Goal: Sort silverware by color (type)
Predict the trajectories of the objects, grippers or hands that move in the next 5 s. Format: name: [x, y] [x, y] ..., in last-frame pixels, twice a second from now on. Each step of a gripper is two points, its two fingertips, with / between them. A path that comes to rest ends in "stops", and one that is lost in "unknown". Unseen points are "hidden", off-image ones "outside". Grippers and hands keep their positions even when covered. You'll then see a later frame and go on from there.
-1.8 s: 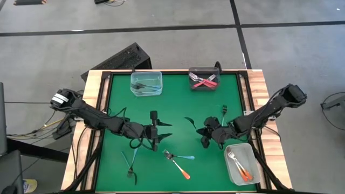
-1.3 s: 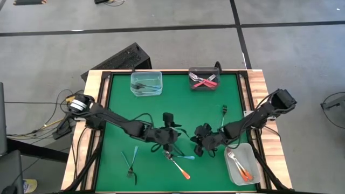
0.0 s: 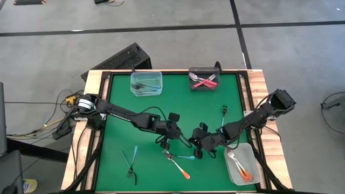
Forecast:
blue-handled black fork: [188, 141] [188, 140] [188, 139] [189, 138] [190, 137] [187, 132] [168, 108] [146, 81] [146, 84] stops
robot's left gripper: [180, 133]/[180, 133] [178, 133]/[178, 133] [181, 130]/[180, 134] [181, 131]/[180, 135] [181, 132]/[181, 132] [176, 125]/[176, 125] [151, 94]/[151, 94] [134, 82]/[134, 82] [131, 81]/[133, 84] [133, 88]/[135, 91] [146, 122]/[146, 125]
robot's right gripper: [187, 142]/[188, 141] [187, 140]/[187, 139] [188, 140]/[188, 139] [189, 139]/[189, 138] [189, 139]/[189, 138] [189, 135]/[191, 131] [194, 137]/[196, 133] [192, 131]/[195, 127] [191, 126]/[194, 122] [188, 128]/[191, 124] [180, 152]/[180, 147]

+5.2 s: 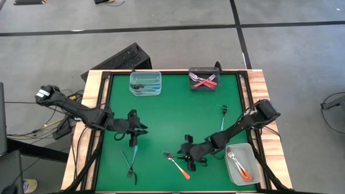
blue-handled black fork: [180, 157] [180, 157] [185, 144] [190, 127] [185, 130] [180, 135] [179, 136] [179, 136] [171, 119] [159, 93] [149, 85]
robot's left gripper: [148, 128]/[148, 131] [149, 134]/[149, 137] [153, 135]/[153, 139] [156, 128]/[157, 132] [161, 128]/[162, 134] [173, 136]/[172, 141] [174, 134]/[174, 136] [172, 133]/[172, 134] [168, 121]/[168, 121] [148, 87]/[148, 87] [139, 84]/[139, 84]
robot's right gripper: [178, 159]/[177, 153] [176, 156]/[176, 152] [181, 144]/[181, 144] [203, 114]/[204, 113] [180, 131]/[180, 131] [175, 135]/[175, 134] [174, 136]/[174, 135] [174, 136]/[174, 136] [173, 135]/[174, 133] [180, 127]/[182, 124] [187, 124]/[188, 121]

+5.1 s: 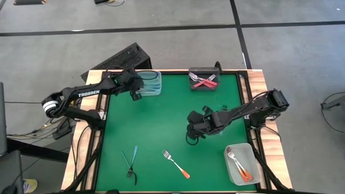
blue-handled black fork: [223, 120] [223, 120] [223, 120] [209, 120] [193, 124] [190, 130] [188, 132] [185, 127] [168, 86] [147, 81] [144, 82]
robot's left gripper: [139, 82]/[140, 84] [147, 92]/[149, 97] [157, 106]/[158, 112] [161, 108]/[162, 114] [170, 117]/[171, 123] [180, 120]/[180, 126] [178, 123]/[178, 127] [175, 123]/[175, 123] [153, 87]/[153, 87] [134, 79]/[134, 79] [133, 78]/[134, 80]
robot's right gripper: [191, 121]/[193, 119] [217, 110]/[220, 108] [220, 122]/[226, 119] [213, 119]/[213, 119] [191, 127]/[192, 127] [190, 132]/[191, 132] [186, 136]/[186, 136] [184, 134]/[184, 132] [185, 129]/[188, 125] stops

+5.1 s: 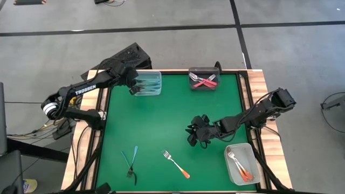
blue-handled black fork: [129, 168] [129, 168] [129, 168] [130, 167] [135, 158] [147, 139] [161, 127] [161, 133] [166, 134] [173, 134] [174, 133]
robot's left gripper: [134, 78]/[136, 80] [140, 90]/[142, 95] [133, 138]/[135, 142] [128, 160]/[127, 165] [128, 161]/[128, 163] [147, 133]/[147, 133] [159, 130]/[159, 130] [160, 134]/[160, 134] [156, 131]/[157, 133] [160, 125]/[161, 133] [165, 126]/[165, 132]
robot's right gripper: [185, 131]/[188, 127] [185, 132]/[188, 129] [187, 137]/[189, 133] [186, 134]/[188, 130] [186, 133]/[188, 130] [176, 131]/[178, 127] [164, 134]/[165, 127] [159, 135]/[160, 131] [164, 128]/[165, 128] [168, 134]/[168, 133] [169, 136]/[169, 136]

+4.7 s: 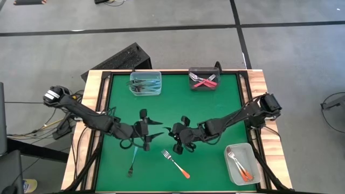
blue-handled black fork: [174, 134] [174, 133] [169, 125] [157, 106] [147, 89] [142, 83] stops
robot's left gripper: [163, 124]/[164, 132] [165, 129]/[165, 131] [163, 117]/[163, 117] [147, 98]/[147, 98] [125, 81]/[125, 81] [121, 73]/[121, 73] [128, 74]/[129, 74] [138, 82]/[141, 84] [147, 128]/[147, 131] [135, 156]/[135, 159] [135, 165]/[136, 168]
robot's right gripper: [169, 135]/[169, 135] [169, 136]/[169, 136] [168, 133]/[169, 131] [172, 132]/[175, 126] [174, 125]/[178, 120] [179, 117]/[184, 112] [181, 118]/[185, 113] [181, 119]/[185, 115] [175, 132]/[178, 127] [176, 137]/[178, 131] [175, 137]/[178, 131]

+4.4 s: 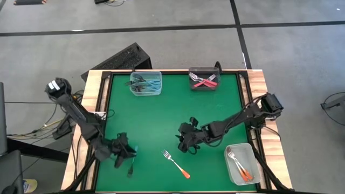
blue-handled black fork: [133, 161] [132, 160] [132, 160] [131, 159] [130, 158] [138, 154] [149, 145] [158, 136] [162, 133] [164, 131] [164, 128]
robot's left gripper: [136, 152]/[136, 155] [135, 165]/[136, 168] [134, 162]/[135, 165] [132, 157]/[133, 159] [131, 158]/[133, 161] [138, 155]/[138, 155] [151, 142]/[151, 142] [162, 135]/[162, 135] [166, 130]/[166, 130] [166, 129]/[166, 130] [167, 128]/[166, 135]
robot's right gripper: [176, 136]/[178, 131] [175, 137]/[178, 131] [175, 136]/[178, 130] [175, 136]/[178, 130] [175, 136]/[178, 130] [174, 137]/[176, 131] [167, 140]/[169, 133] [166, 139]/[167, 133] [169, 137]/[171, 132] [170, 132]/[170, 131] [176, 129]/[176, 128]

